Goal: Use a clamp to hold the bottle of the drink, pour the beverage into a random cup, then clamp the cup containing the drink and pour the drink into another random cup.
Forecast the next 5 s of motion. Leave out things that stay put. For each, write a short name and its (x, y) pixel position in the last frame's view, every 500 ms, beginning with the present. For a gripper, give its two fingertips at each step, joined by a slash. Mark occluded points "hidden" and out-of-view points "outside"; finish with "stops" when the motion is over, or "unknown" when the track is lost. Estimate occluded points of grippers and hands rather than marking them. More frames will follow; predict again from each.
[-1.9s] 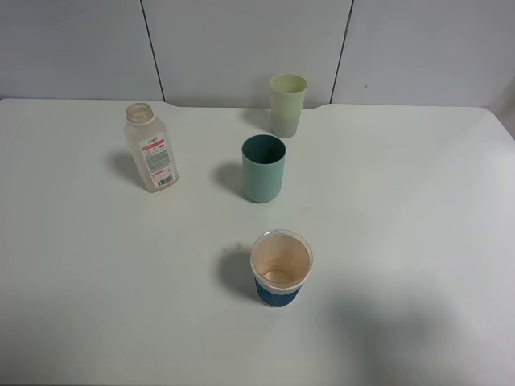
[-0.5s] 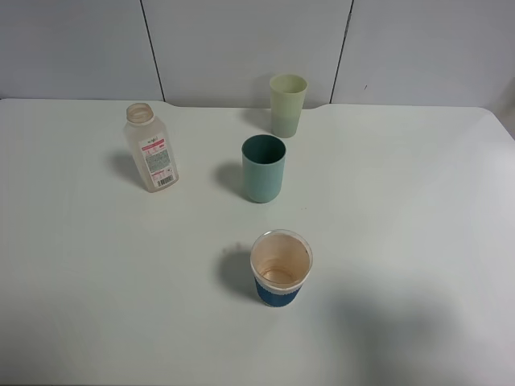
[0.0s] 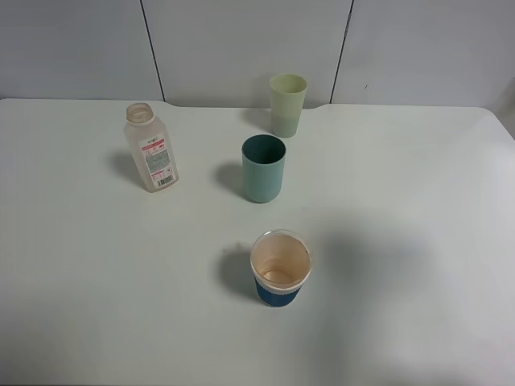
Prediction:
black robot gripper: outside (481, 160)/(482, 150) (462, 158)/(463, 148) (436, 152)/(436, 143) (400, 155)/(401, 147) (351, 148)/(351, 142) (312, 134)/(312, 128) (289, 130)/(309, 114) (269, 123)/(302, 101) (261, 115)/(288, 96) (263, 110)/(283, 96)

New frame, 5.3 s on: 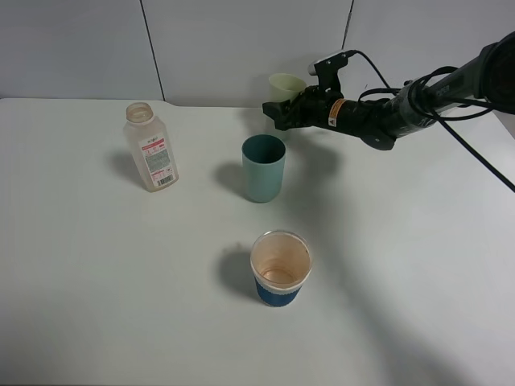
pale green cup: (285, 105) (281, 91) (282, 76) (279, 74) (277, 71) (274, 71) (272, 72) (270, 74) (268, 76) (267, 78) (266, 80)
black robot gripper: (263, 108)/(281, 96) (259, 95)/(276, 83) (260, 81)/(277, 69) (260, 85)/(274, 66) (261, 89)/(272, 63) (260, 94)/(267, 59) (259, 99)/(262, 56) (260, 102)/(257, 55) (263, 102)/(253, 56) (265, 103)/(248, 58) (266, 103)/(245, 59)

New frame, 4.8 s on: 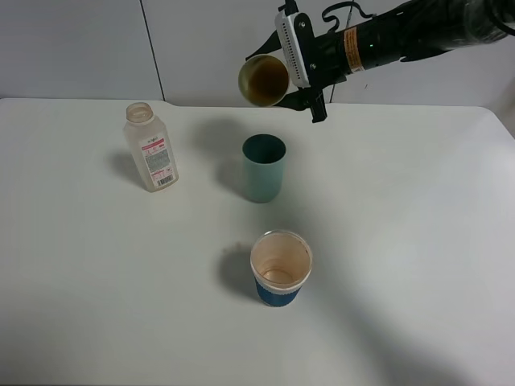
pale green cup: (266, 80) (265, 81) (263, 82) (262, 83) (262, 83) (263, 84) (260, 85) (253, 86) (244, 84) (240, 80) (243, 60)
black robot gripper: (266, 103)/(245, 59) (266, 102)/(244, 60) (266, 101)/(242, 61) (266, 101)/(240, 62) (268, 100)/(239, 63) (269, 99)/(239, 64) (267, 98)/(235, 66) (259, 95)/(227, 70) (249, 89)/(216, 75) (246, 85)/(212, 72) (231, 84)/(236, 49)

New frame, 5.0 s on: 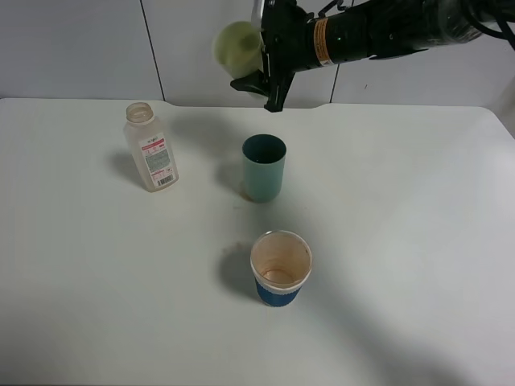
pale green cup: (243, 58) (265, 76) (285, 93) (285, 100) (286, 106) (286, 110) stops
black robot gripper: (230, 84)/(238, 47) (247, 90)/(260, 67) (263, 97)/(280, 85) (264, 105)/(283, 91) (265, 113)/(285, 98) (265, 116)/(285, 100) (263, 114)/(283, 100) (270, 110)/(285, 98) (298, 99)/(302, 90) outside outside

